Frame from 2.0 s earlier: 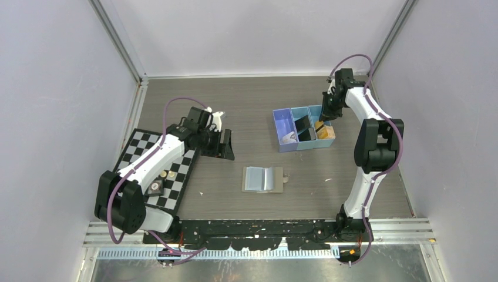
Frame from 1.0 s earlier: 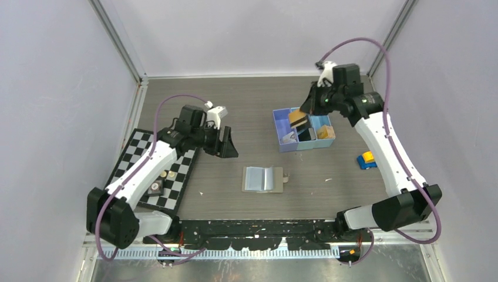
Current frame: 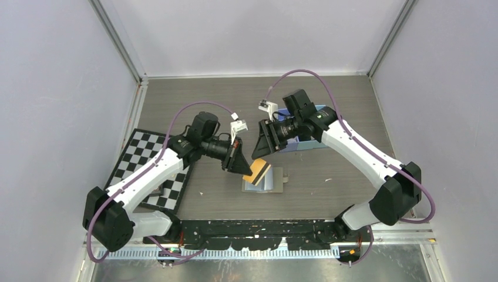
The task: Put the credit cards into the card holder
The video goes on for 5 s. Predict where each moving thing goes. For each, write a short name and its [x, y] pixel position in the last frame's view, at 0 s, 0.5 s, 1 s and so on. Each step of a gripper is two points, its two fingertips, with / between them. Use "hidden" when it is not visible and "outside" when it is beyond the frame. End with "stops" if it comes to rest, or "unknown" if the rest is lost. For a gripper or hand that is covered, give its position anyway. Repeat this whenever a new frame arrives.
orange credit card with black stripe: [257, 171] [255, 155] [252, 150] [260, 166] [267, 176] stops
robot's left gripper: [252, 172]/[252, 172] [251, 160]/[251, 160] [249, 154]/[250, 154] [239, 166]/[251, 166] [236, 178]/[248, 178] [237, 179]/[248, 179] [239, 180]/[248, 179] [239, 179]/[248, 179] stops
robot's right gripper: [253, 156]/[260, 154] [255, 147]/[262, 148] [254, 146]/[254, 146] [263, 161]/[263, 161] [269, 171]/[269, 171] stops

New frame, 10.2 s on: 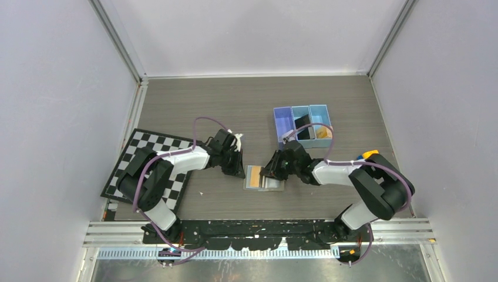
robot's left gripper: [244, 176]/[244, 176] [244, 176]/[244, 176] [244, 176]/[244, 176] [244, 176]/[244, 176] [244, 176]/[244, 176] [244, 176]/[244, 176] [246, 176]/[246, 176] [254, 176]/[255, 176] [244, 178]/[248, 178] [228, 180]/[237, 181] [248, 154]/[258, 156]
robot's right gripper: [261, 173]/[264, 175] [266, 176]/[272, 179] [264, 176]/[266, 177] [260, 175]/[265, 176] [278, 168]/[289, 170] [285, 173]/[289, 173] [285, 169]/[285, 169] [262, 171]/[262, 171] [251, 170]/[252, 171] [246, 157]/[258, 159] [282, 157]/[294, 162]

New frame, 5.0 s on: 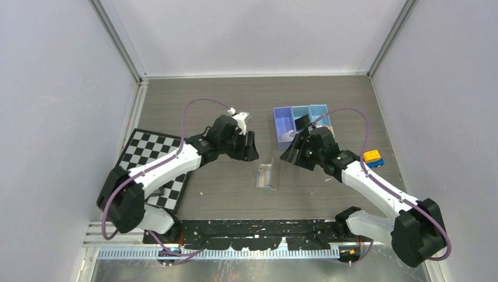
grey card holder: [268, 175] [267, 176] [266, 177] [265, 178] [265, 179] [267, 176] [275, 167] [281, 162] [279, 171] [273, 178] [272, 178]
robot's left gripper: [248, 154]/[258, 156] [258, 159]/[271, 164] [257, 165]/[264, 167] [254, 169]/[258, 171] [250, 173]/[256, 175] [250, 174]/[255, 176] [244, 168]/[256, 172] [227, 152]/[243, 154] [219, 159]/[235, 161] [215, 159]/[230, 160] [240, 169]/[250, 169]
robot's right gripper: [281, 157]/[294, 162] [271, 167]/[281, 173] [267, 169]/[277, 174] [275, 166]/[285, 172] [271, 172]/[278, 178] [263, 175]/[266, 178] [267, 171]/[268, 171] [287, 157]/[289, 157] [276, 169]/[281, 167] [259, 164]/[275, 159] [283, 168]/[297, 168]

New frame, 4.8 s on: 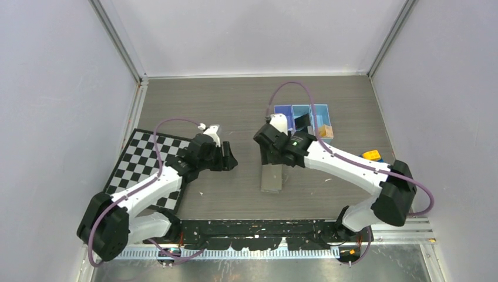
robot's left gripper: [226, 162]/[237, 162] [247, 174]/[257, 174] [254, 171]/[265, 172] [257, 171]/[267, 172] [257, 172]/[267, 173] stops
robot's right gripper: [266, 158]/[282, 155] [287, 174]/[301, 176] [284, 174]/[290, 176] [285, 176]/[289, 177] [287, 178]/[289, 178] [288, 178]/[288, 178] [279, 172]/[279, 172] [271, 177]/[271, 177] stops

